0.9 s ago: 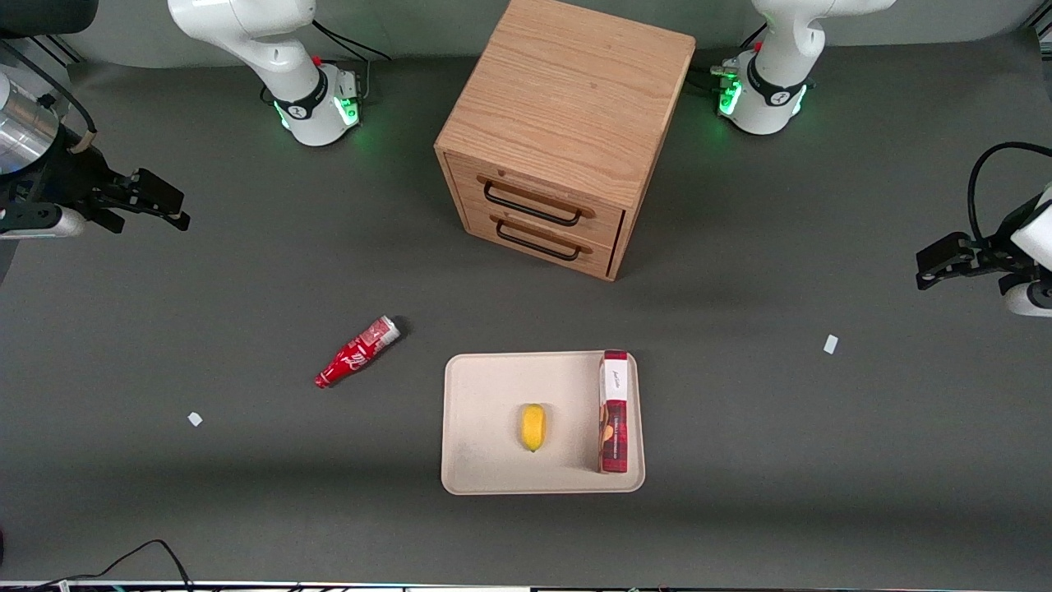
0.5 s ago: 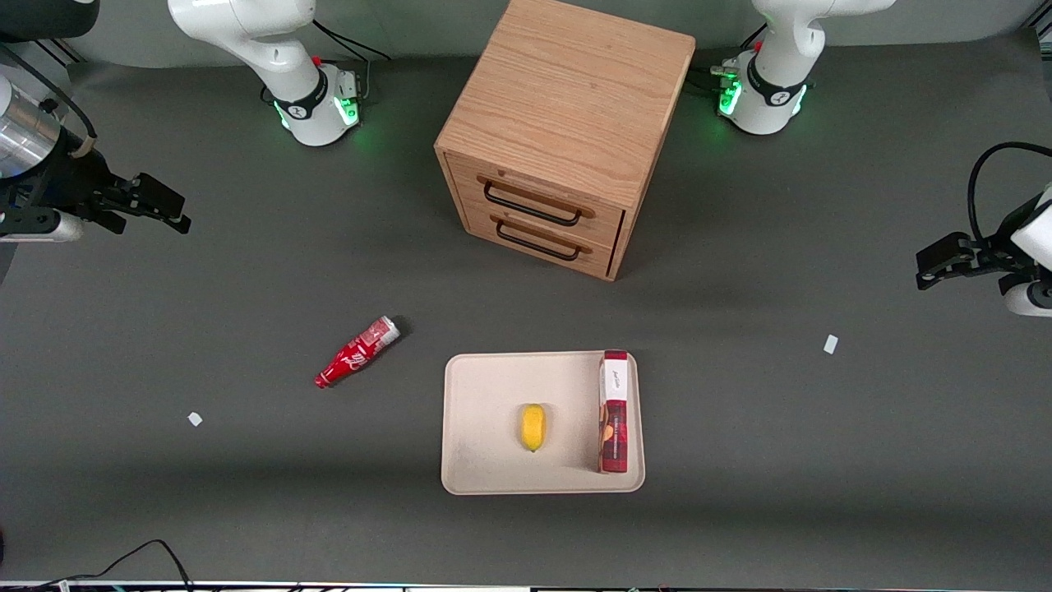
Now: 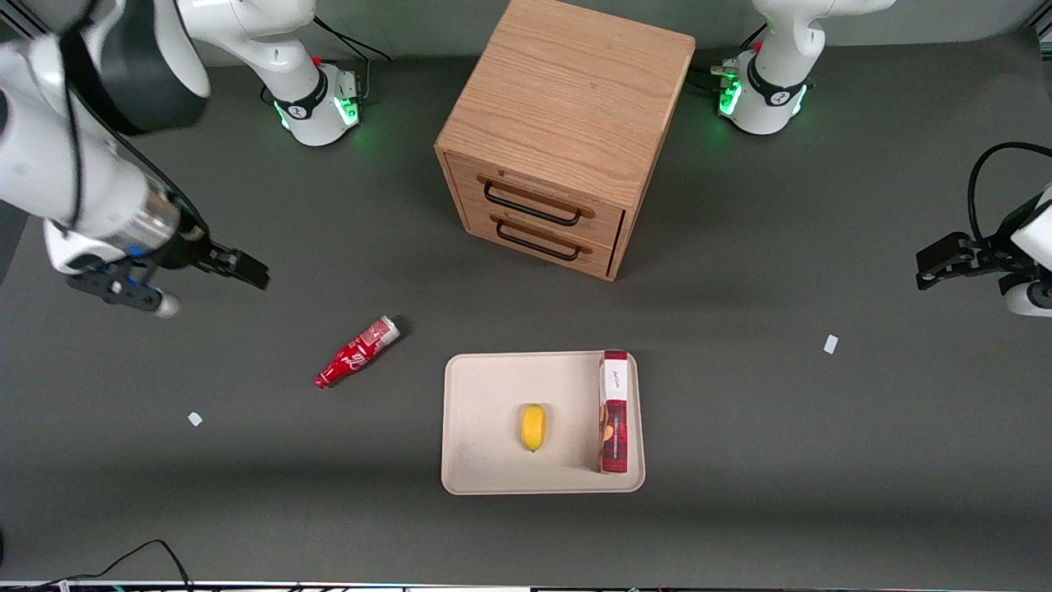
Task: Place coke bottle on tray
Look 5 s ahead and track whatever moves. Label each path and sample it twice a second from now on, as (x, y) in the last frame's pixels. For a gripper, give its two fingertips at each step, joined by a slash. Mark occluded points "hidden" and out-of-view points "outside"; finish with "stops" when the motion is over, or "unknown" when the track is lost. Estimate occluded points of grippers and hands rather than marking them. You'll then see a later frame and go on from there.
red coke bottle: (358, 350) (358, 350) (358, 350) (358, 350) (360, 357) (382, 370) (416, 387) (449, 403) (471, 410) stops
gripper: (213, 267)/(264, 282) (328, 309)/(359, 342) (350, 325)/(376, 357) (360, 331)/(383, 362) (364, 340)/(377, 357) (377, 355)/(394, 372) (386, 368)/(412, 377) (433, 391)/(461, 388) (458, 398)/(484, 394) (463, 404)/(488, 401) (452, 413)/(488, 408)

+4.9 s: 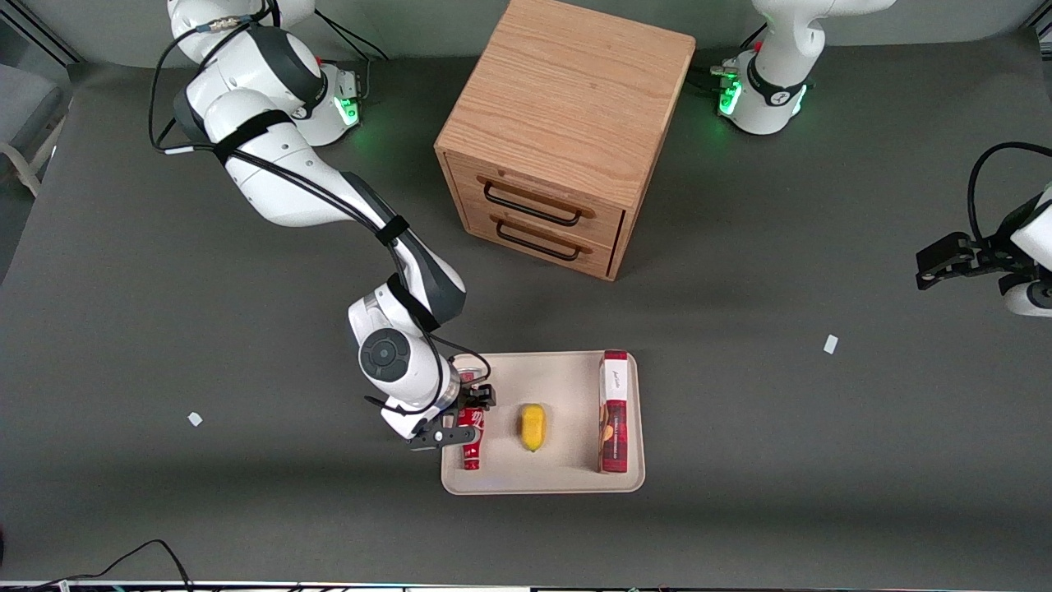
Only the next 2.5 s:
red coke bottle: (470, 418) (480, 417) (489, 416) (498, 416) (506, 415) (510, 414)
gripper: (456, 410)/(487, 406) (446, 416)/(490, 410) (361, 414)/(412, 412) (245, 353)/(303, 354) (160, 285)/(216, 294) (110, 267)/(168, 273)

